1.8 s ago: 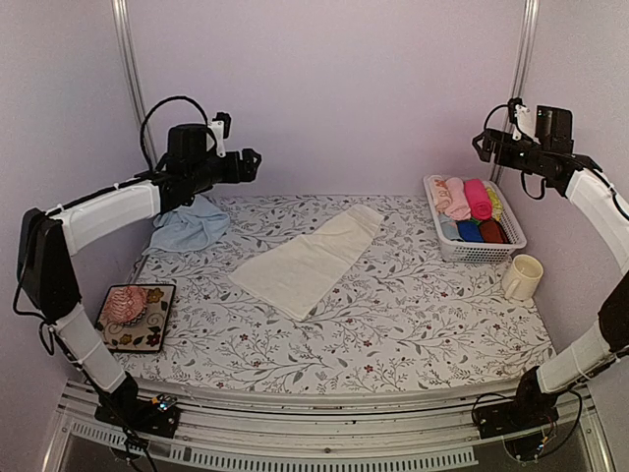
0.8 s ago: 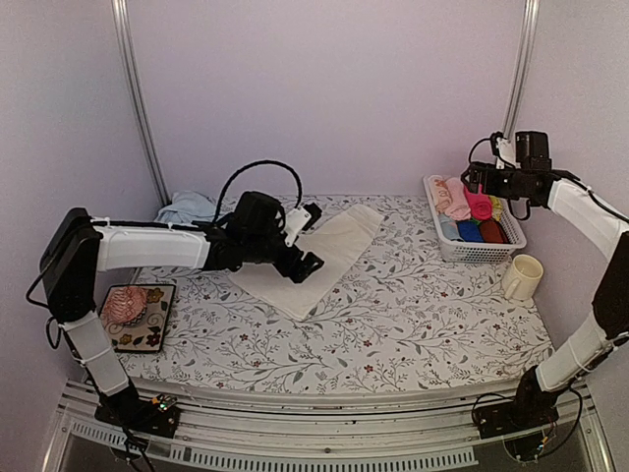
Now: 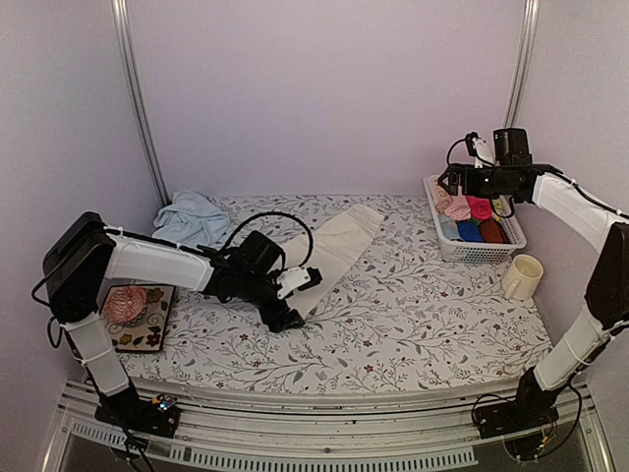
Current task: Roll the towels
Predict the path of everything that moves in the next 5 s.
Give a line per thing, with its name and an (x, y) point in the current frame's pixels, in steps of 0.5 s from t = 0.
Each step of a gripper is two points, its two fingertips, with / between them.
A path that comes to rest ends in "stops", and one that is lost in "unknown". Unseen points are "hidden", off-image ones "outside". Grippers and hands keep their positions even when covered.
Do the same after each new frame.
cream towel: (309, 262) (309, 262) (309, 262) (310, 259) (312, 252) (309, 255) (297, 262) stops
robot's left gripper: (292, 296)/(303, 325) (296, 310)/(302, 333) (300, 317)/(302, 326) (299, 317)/(300, 317) (287, 262)/(287, 262) (256, 255)/(256, 255) (234, 252)/(234, 252) stops
robot's right gripper: (438, 181)/(467, 185) (436, 183)/(465, 186) (436, 184)/(465, 188) (426, 189)/(454, 187) (390, 223)/(409, 196) (384, 247)/(395, 212) (379, 277)/(382, 248) (371, 266)/(377, 243) (371, 269)/(372, 262) (369, 268)/(373, 257) (366, 264)/(367, 263)

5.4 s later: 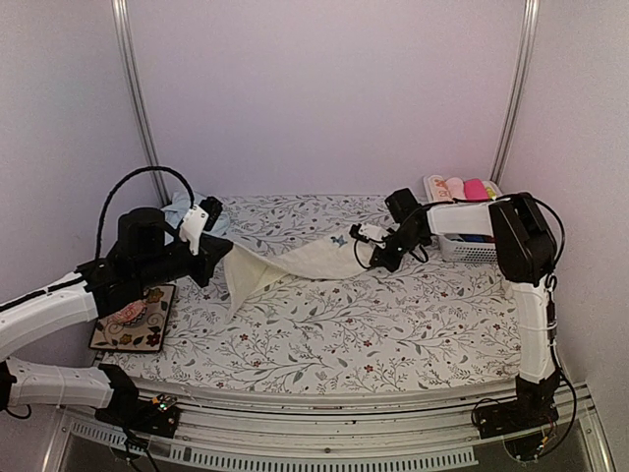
cream towel: (294, 263) (285, 265) (275, 274) (275, 294) (274, 295) (274, 295) (274, 295) (274, 295) (275, 294) (294, 281) (326, 262)
robot's left gripper: (230, 244)/(230, 244) (236, 215)/(236, 215) (218, 206)/(218, 206) (228, 225)/(228, 226) (229, 230)/(229, 231) (227, 231)/(227, 231) (226, 230)/(226, 230) (226, 230)/(226, 230) (226, 230)/(226, 230) (232, 223)/(233, 223) (245, 190)/(245, 190)
robot's right gripper: (372, 263)/(372, 263) (397, 221)/(398, 220) (420, 209)/(423, 203) (368, 304)/(365, 282) (349, 323)/(340, 300) (342, 320)/(332, 297) (335, 327)/(325, 305) (331, 334)/(323, 314) (327, 328)/(327, 327) (352, 262)/(352, 261) (395, 185)/(395, 185)

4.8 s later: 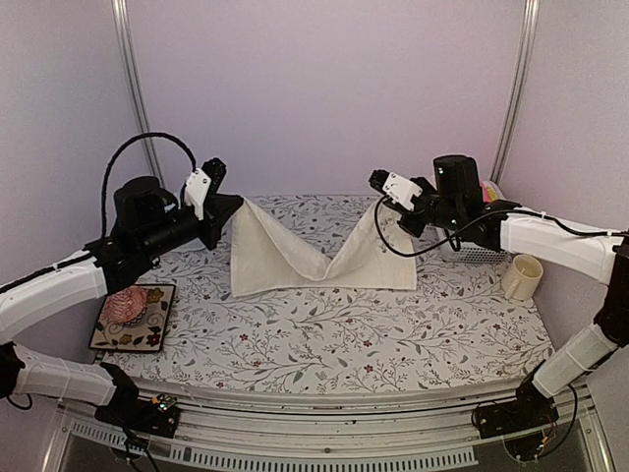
cream towel: (320, 265) (332, 259) (332, 286) (341, 282) (342, 279) (342, 278) (342, 276) (342, 277) (343, 277) (343, 279) (343, 285)
robot's left gripper: (240, 200)/(240, 200) (236, 204)/(236, 204) (226, 228)/(226, 228) (263, 237)/(263, 237) (258, 242)/(258, 242) (258, 232)/(258, 233) (256, 240)/(256, 240) (257, 234)/(257, 234) (257, 247)/(258, 247) (255, 257)/(255, 257) (252, 261)/(252, 261)
robot's right gripper: (384, 203)/(384, 203) (411, 181)/(412, 181) (413, 204)/(414, 203) (410, 230)/(411, 230) (414, 229)/(415, 229) (417, 235)/(417, 235) (417, 234)/(418, 234) (417, 238)/(418, 238) (421, 239)/(421, 239) (425, 251)/(426, 251) (430, 258)/(431, 258)

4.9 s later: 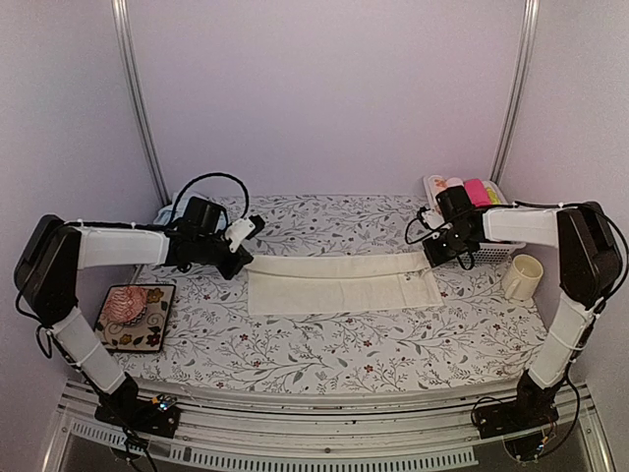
robot's left gripper: (251, 259)/(251, 260) (252, 268)/(252, 269) (251, 273)/(251, 273) (250, 279)/(251, 279) (251, 283)/(251, 283) (251, 286)/(251, 286) (249, 285)/(249, 285) (250, 287)/(250, 287) (252, 294)/(253, 294) (253, 297)/(253, 297) (251, 290)/(251, 291)
robot's right gripper: (430, 256)/(430, 256) (431, 259)/(432, 259) (432, 263)/(433, 262) (433, 265)/(434, 265) (432, 273)/(432, 273) (431, 277)/(432, 277) (434, 274)/(435, 273) (435, 279)/(436, 279) (434, 283)/(435, 282) (435, 288)/(436, 287) (434, 272)/(435, 271)

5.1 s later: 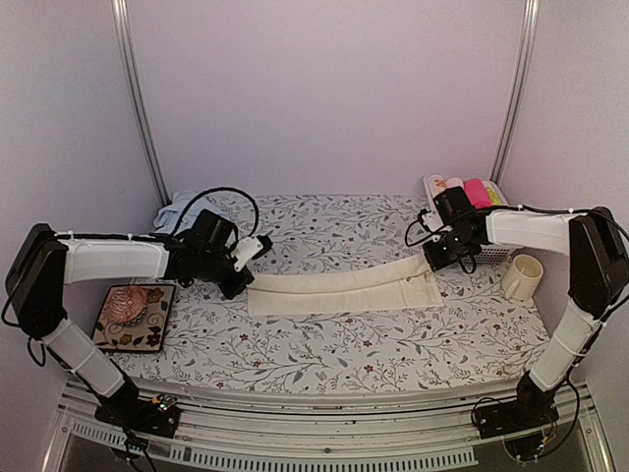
robot's left gripper: (251, 279)/(251, 280) (255, 256)/(255, 256) (252, 271)/(252, 271) (251, 283)/(251, 283) (252, 289)/(252, 289) (251, 294)/(251, 294) (252, 300)/(252, 300) (252, 301)/(252, 302) (249, 304)/(249, 305) (241, 298)/(253, 315) (238, 273)/(258, 297)
robot's right gripper: (431, 260)/(432, 260) (430, 244)/(430, 244) (435, 270)/(435, 269) (436, 280)/(437, 280) (433, 283)/(434, 282) (434, 291)/(435, 290) (438, 292)/(440, 292) (439, 284)/(440, 283) (436, 289)/(439, 288) (431, 296)/(440, 291) (433, 264)/(452, 258)

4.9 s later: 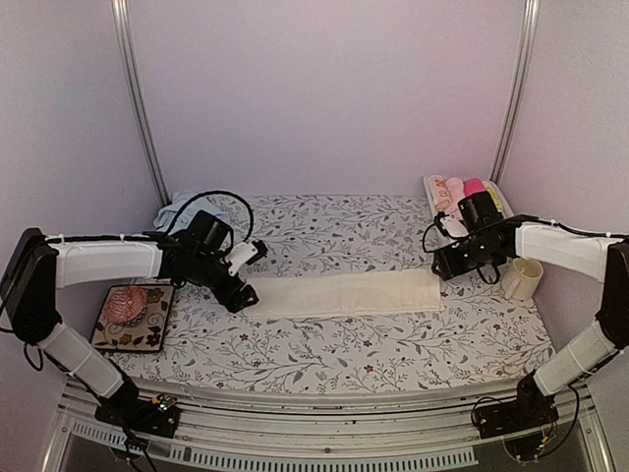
robot's left gripper: (237, 277)/(256, 301) (266, 258)/(276, 265) (277, 277)/(278, 277) (274, 292)/(274, 292) (272, 292)/(273, 293) (267, 290)/(271, 293) (264, 281)/(273, 287) (264, 283)/(274, 290) (263, 282)/(273, 290) (263, 285)/(273, 292) (267, 296)/(276, 303)
robot's right gripper: (432, 270)/(452, 263) (402, 253)/(409, 253) (388, 274)/(393, 274) (399, 272)/(406, 272) (418, 276)/(427, 275) (430, 279)/(442, 278) (432, 283)/(447, 284) (426, 280)/(442, 282) (424, 281)/(440, 284) (422, 277)/(439, 279) (428, 297)/(445, 302)

